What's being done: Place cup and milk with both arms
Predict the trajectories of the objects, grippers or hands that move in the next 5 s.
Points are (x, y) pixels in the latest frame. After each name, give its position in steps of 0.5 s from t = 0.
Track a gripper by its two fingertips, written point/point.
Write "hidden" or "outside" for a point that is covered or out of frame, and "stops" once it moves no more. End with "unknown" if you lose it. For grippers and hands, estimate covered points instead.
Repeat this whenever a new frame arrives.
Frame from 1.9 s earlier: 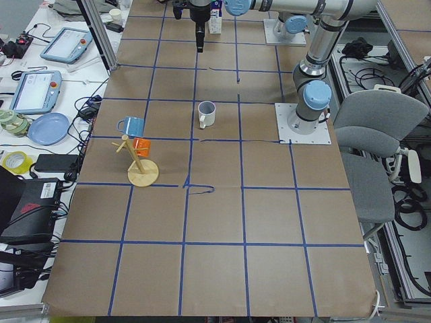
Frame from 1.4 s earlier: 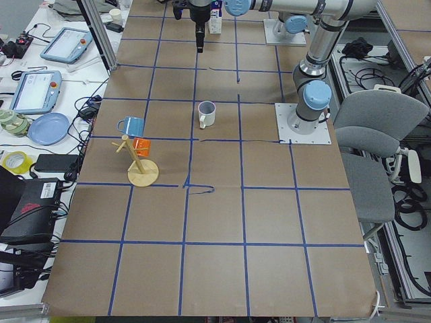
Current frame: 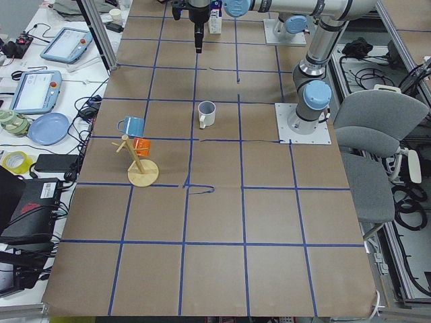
white mug: (207, 114) (207, 114) (207, 114) (207, 114) (207, 114) (207, 114) (207, 114) (207, 114) (204, 111) (193, 96) (182, 81)
robot's left gripper: (199, 54)/(200, 39) (200, 55)/(200, 40) (200, 63)/(199, 49) (206, 90)/(199, 75) (214, 104)/(205, 91) (217, 114)/(207, 102) (219, 119)/(210, 108) (218, 121)/(210, 111) (214, 118)/(213, 117) (202, 108)/(201, 108) (190, 80)/(189, 79)

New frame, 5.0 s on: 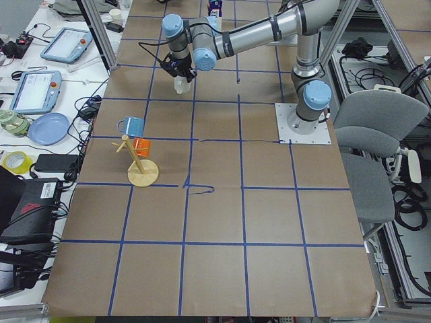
white mug: (182, 81) (182, 71) (182, 65) stops
robot's left gripper: (190, 80)/(190, 80) (191, 67)/(190, 67) (190, 64)/(189, 64) (190, 61)/(189, 61) (191, 61)/(184, 58) (187, 57)/(175, 48) (176, 62)/(171, 50) (177, 66)/(175, 54) (185, 67)/(182, 55) (193, 68)/(190, 56) (196, 67)/(192, 54)
robot's right gripper: outside outside outside outside outside outside outside outside outside outside (216, 5)/outside

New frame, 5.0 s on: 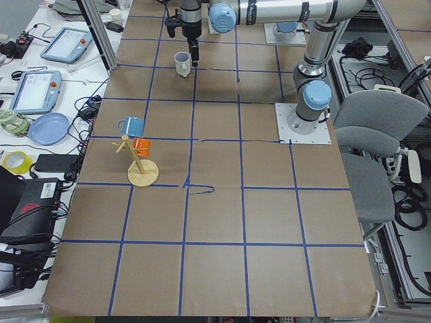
blue and white milk carton: (215, 17) (214, 16) (214, 16) (209, 13) (203, 10) hidden hidden (182, 36) (183, 38) (183, 41) (183, 44)
robot's right gripper: (216, 5)/outside (217, 7)/(214, 1) (216, 7)/(215, 3) (211, 1)/outside (201, 0)/outside (188, 8)/(188, 4) (185, 23)/(185, 19) (186, 33)/(186, 29) (185, 36)/(186, 32) (186, 38)/(186, 31) (184, 28)/(185, 19)

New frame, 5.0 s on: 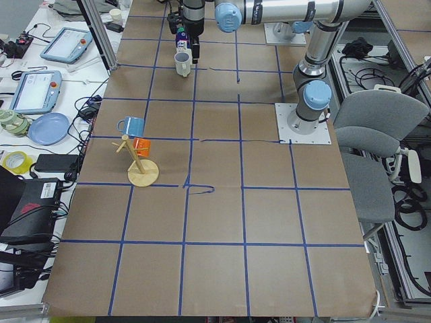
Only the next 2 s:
robot's right gripper: (184, 28)/(185, 19) (197, 10)/(197, 1) (208, 1)/outside outside outside

